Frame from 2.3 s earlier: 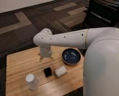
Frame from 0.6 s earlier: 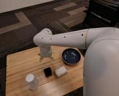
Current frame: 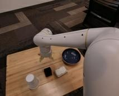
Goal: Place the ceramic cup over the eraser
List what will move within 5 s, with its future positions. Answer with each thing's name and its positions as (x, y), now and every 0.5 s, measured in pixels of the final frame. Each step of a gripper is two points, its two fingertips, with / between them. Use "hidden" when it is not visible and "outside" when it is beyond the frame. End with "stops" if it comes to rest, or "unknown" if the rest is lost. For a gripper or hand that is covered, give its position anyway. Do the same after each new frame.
robot's right gripper: (42, 63)/(53, 62) (42, 63)/(53, 62) (42, 63)/(53, 62) (40, 63)/(52, 61) (32, 66)/(44, 60) (20, 76)/(31, 65) (20, 81)/(29, 68) (20, 82)/(29, 69) (22, 84)/(31, 71) (26, 85)/(35, 72) (27, 85)/(34, 75)

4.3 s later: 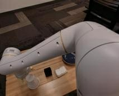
white ceramic cup: (32, 82) (33, 82) (33, 82) (32, 80) (32, 75) (33, 70) (38, 71) (44, 70) (46, 69) (47, 70) (46, 71)
robot's right gripper: (25, 85)/(34, 72) (26, 86)/(34, 73) (30, 82)/(33, 78) (28, 78)/(29, 77) (28, 72)/(29, 71) (30, 68)/(31, 67) (37, 69)/(38, 68) (42, 67)/(43, 66) (44, 66)/(45, 65) (45, 66)/(46, 66) (44, 69)/(44, 68)

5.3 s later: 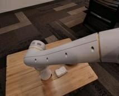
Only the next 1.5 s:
white ceramic cup: (45, 73) (45, 75) (46, 77) (47, 77)
robot's right gripper: (43, 70)/(44, 69) (43, 72)/(44, 72) (45, 74)/(46, 74) (45, 76)/(47, 73)

